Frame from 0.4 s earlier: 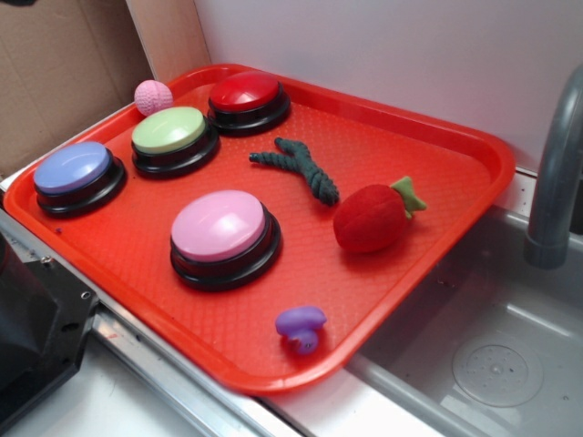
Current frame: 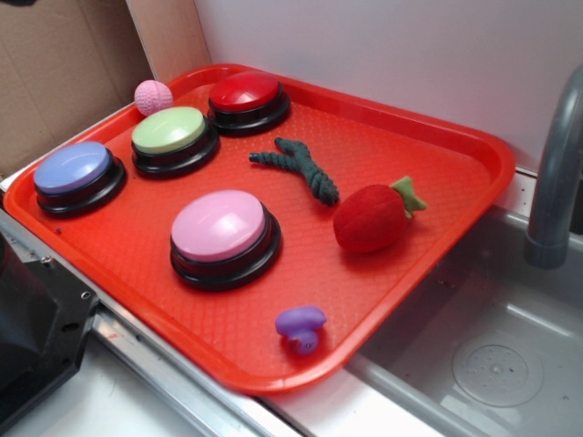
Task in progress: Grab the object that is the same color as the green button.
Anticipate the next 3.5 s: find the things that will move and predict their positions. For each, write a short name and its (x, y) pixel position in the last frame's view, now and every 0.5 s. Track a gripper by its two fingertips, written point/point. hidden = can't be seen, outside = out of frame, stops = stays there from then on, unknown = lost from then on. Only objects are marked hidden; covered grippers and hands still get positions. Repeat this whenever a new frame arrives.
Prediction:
dark green twisted rope: (301, 168) (301, 168) (301, 168) (303, 170) (306, 173) (258, 108) (161, 8) (173, 13)
red plush strawberry: (375, 217) (375, 217) (375, 217) (375, 217) (375, 217) (404, 229) stops
robot's right gripper: outside/(28, 7) (182, 62)/(260, 63) (266, 129)/(336, 112) (310, 204)/(376, 193) (322, 221)/(363, 220) (236, 108)/(262, 110) outside outside

